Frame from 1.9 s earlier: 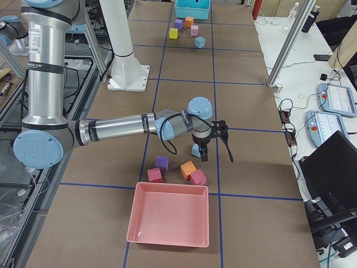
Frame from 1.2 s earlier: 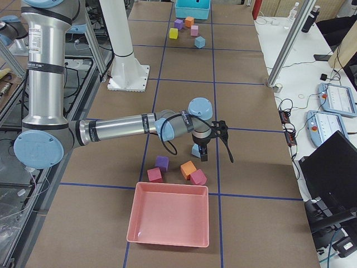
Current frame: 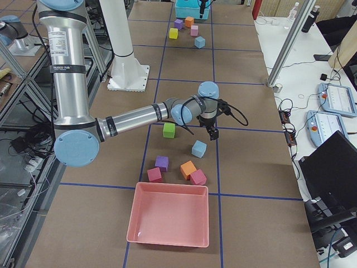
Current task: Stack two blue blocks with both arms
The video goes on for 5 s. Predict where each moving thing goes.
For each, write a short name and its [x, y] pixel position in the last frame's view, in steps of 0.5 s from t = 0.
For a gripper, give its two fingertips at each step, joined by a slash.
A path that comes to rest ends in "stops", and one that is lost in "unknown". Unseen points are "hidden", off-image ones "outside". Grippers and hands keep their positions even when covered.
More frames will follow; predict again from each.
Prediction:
robot's left gripper: [202, 13]/[200, 18] [201, 22]/[199, 26] [201, 29]/[198, 34] [201, 32]/[198, 37] [201, 34]/[198, 39] [203, 34]/[198, 39] stops
robot's right gripper: [202, 127]/[212, 139] [202, 124]/[212, 135] [201, 126]/[212, 136] [200, 131]/[211, 141] [199, 135]/[211, 145] [200, 135]/[212, 144] [200, 135]/[212, 144] [197, 135]/[210, 144] [195, 137]/[208, 145] stops

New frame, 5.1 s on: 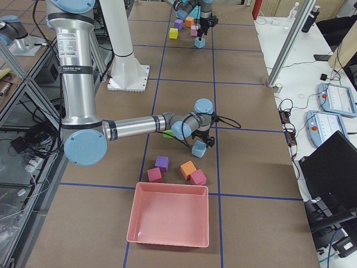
robot's right gripper: [194, 139]/[207, 147] [195, 140]/[208, 148] [195, 142]/[208, 149] [195, 143]/[207, 150] [194, 145]/[206, 151] stops

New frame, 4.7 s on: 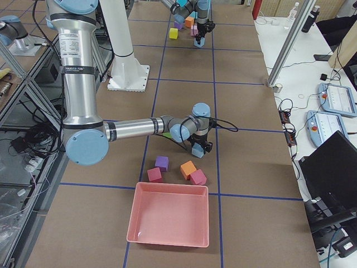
light blue block: [199, 150] [199, 148] [199, 146] [203, 133] [205, 109] [204, 88] [202, 75] [198, 74] [196, 75] [194, 77] [194, 78]
robot's left gripper: [202, 39]/[198, 43] [202, 40]/[199, 43] [203, 39]/[200, 42] [203, 38]/[201, 42] [204, 38]/[204, 43] [205, 39]/[206, 43] stops
robot's right gripper: [193, 146]/[205, 153] [194, 147]/[203, 152] [195, 144]/[203, 149] [199, 131]/[207, 137] [205, 108]/[211, 114] [203, 86]/[207, 92] [202, 74]/[204, 80] [199, 73]/[199, 79] [195, 73]/[195, 79] stops

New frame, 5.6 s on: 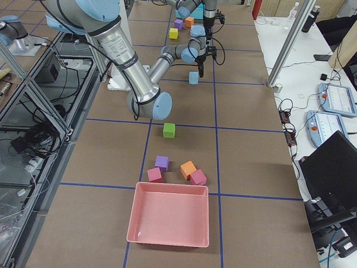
robot's left gripper: [205, 40]/[207, 44] [204, 50]/[206, 54] [199, 60]/[200, 65] [196, 64]/[197, 69] [196, 66]/[196, 71] [197, 65]/[198, 71] [198, 61]/[199, 69] [201, 52]/[202, 58] [206, 33]/[205, 38] [214, 6]/[210, 12] outside
robot's right gripper: [200, 67]/[201, 77] [209, 75]/[211, 86] [211, 81]/[213, 92] [211, 82]/[213, 93] [211, 83]/[213, 94] [211, 84]/[213, 94] [211, 84]/[213, 95] [213, 87]/[215, 97] [218, 101]/[221, 112] [220, 137]/[224, 152] [206, 170]/[208, 189]

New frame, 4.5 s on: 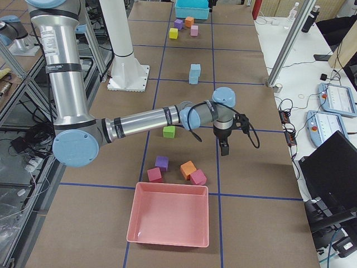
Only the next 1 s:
robot's left gripper: [214, 5]/[210, 11] outside outside
robot's right gripper: [219, 140]/[223, 156] [205, 171]/[207, 191] [198, 176]/[199, 196]

